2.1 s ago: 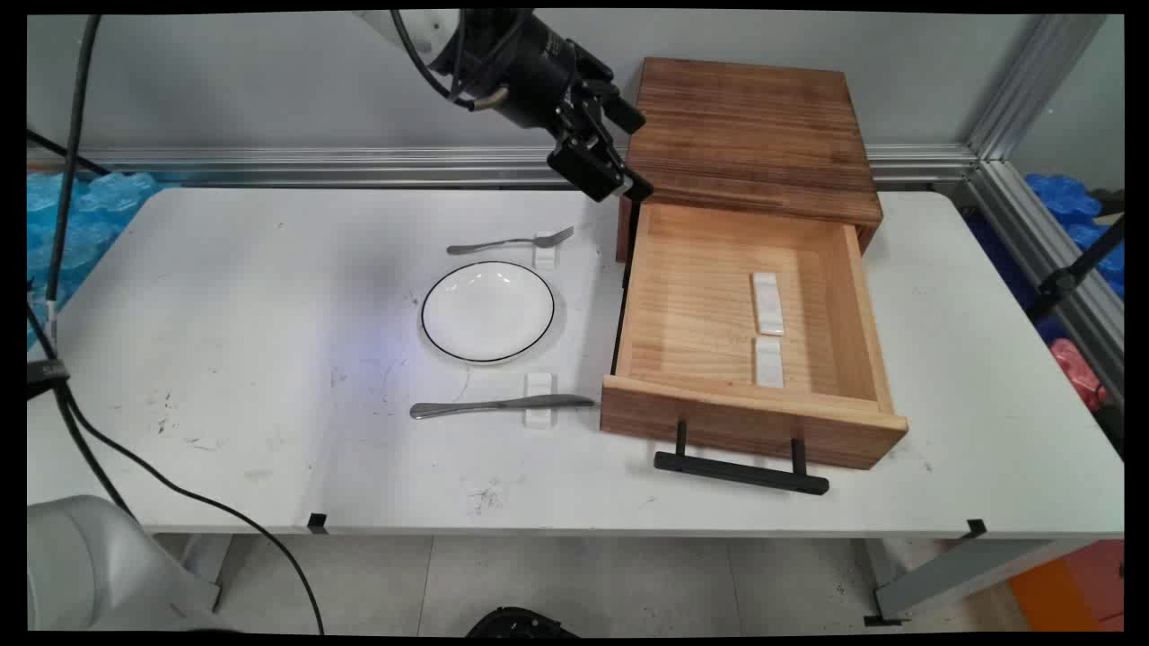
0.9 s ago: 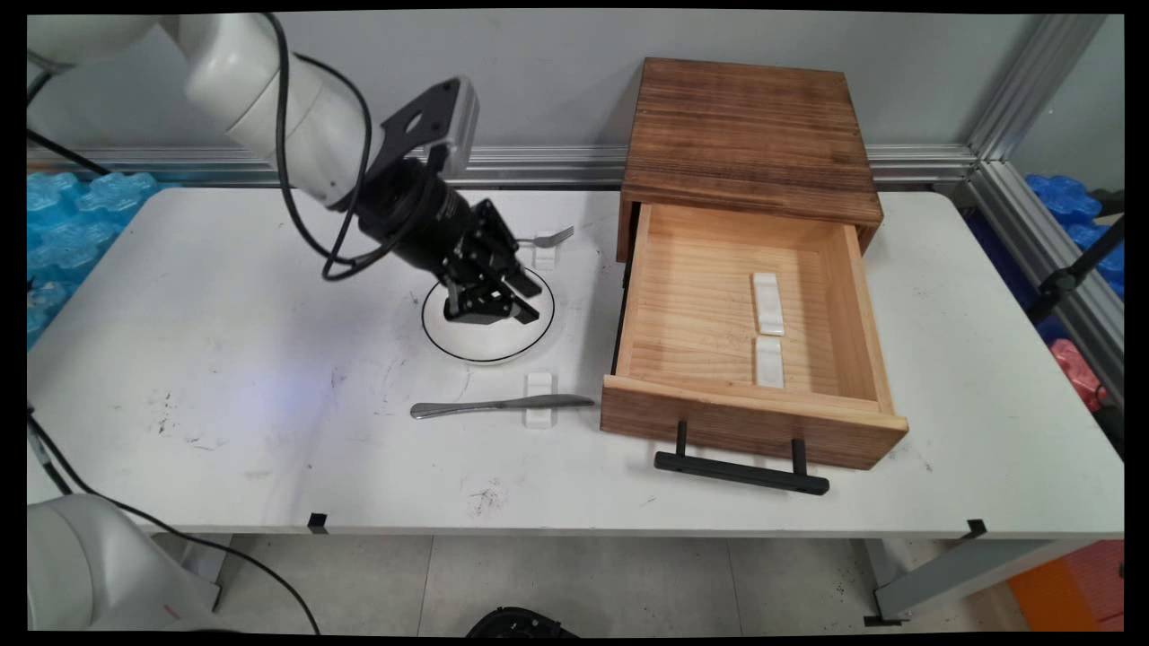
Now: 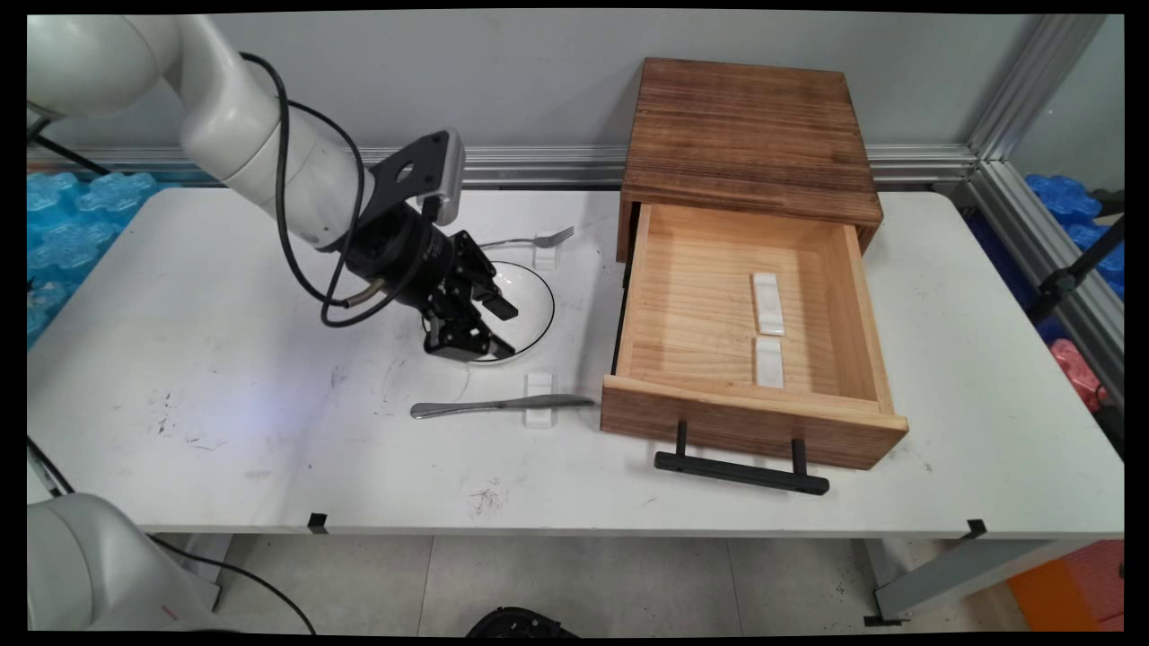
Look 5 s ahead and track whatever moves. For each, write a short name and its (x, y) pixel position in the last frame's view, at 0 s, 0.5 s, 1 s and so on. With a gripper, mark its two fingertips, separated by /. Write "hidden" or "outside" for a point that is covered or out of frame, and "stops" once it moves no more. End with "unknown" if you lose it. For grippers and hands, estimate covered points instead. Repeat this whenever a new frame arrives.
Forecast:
black robot gripper: (508, 352)/(513, 312) (501, 380)/(505, 311) (498, 412)/(499, 342) (490, 430)/(491, 361) (485, 437)/(487, 369) (486, 435)/(487, 368) (486, 433)/(488, 367) (489, 432)/(491, 366) (490, 434)/(492, 369) (491, 434)/(494, 378) (493, 418)/(495, 401)

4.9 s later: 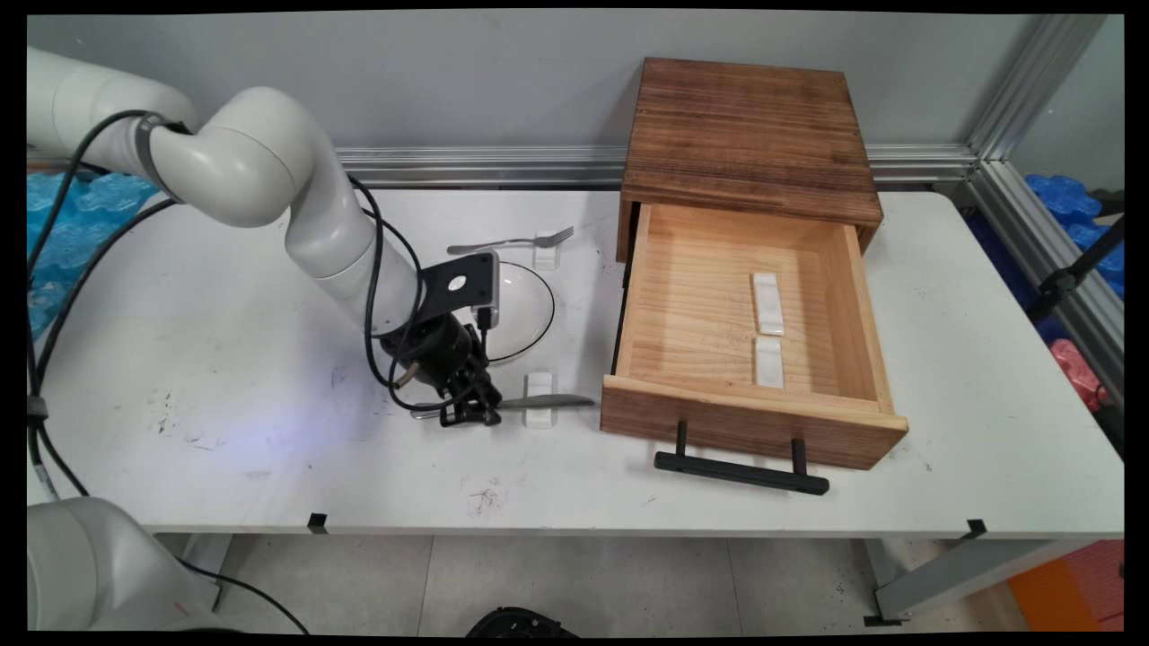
silver table knife: (503, 406) (501, 409) (499, 403) (497, 389) (495, 359) (493, 330) (518, 299) (571, 269) (633, 251) (687, 251) (721, 271)
black robot gripper: (494, 418)/(496, 400) (492, 416)/(494, 402) (490, 409)/(492, 396) (487, 394)/(489, 382) (484, 365)/(487, 353) (481, 336)/(484, 324) (504, 306)/(507, 293) (554, 276)/(556, 264) (616, 259)/(617, 247) (668, 260)/(670, 247) (702, 280)/(704, 267)

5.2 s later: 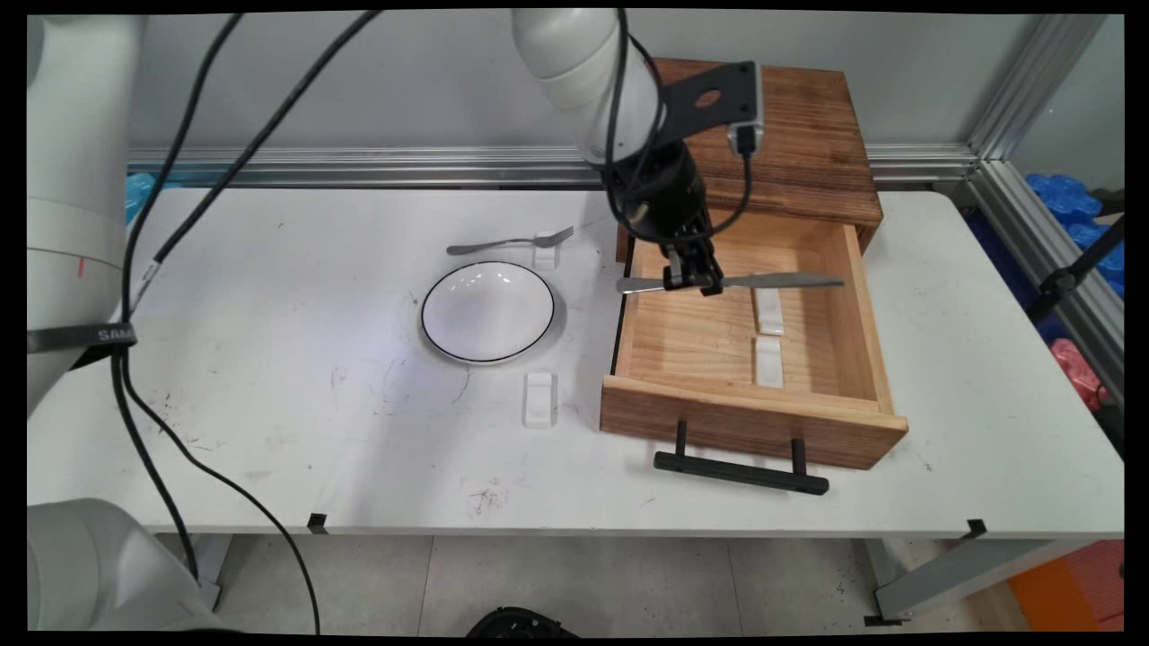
silver table knife: (731, 282) (746, 302) (751, 314) (754, 325) (757, 333) (759, 341) (758, 346) (755, 350) stops
black robot gripper: (713, 291)/(715, 278) (728, 309)/(730, 297) (734, 320)/(735, 308) (738, 331)/(738, 318) (741, 341)/(741, 328) (743, 348)/(743, 336) (742, 353)/(742, 341) (739, 357)/(739, 344) stops

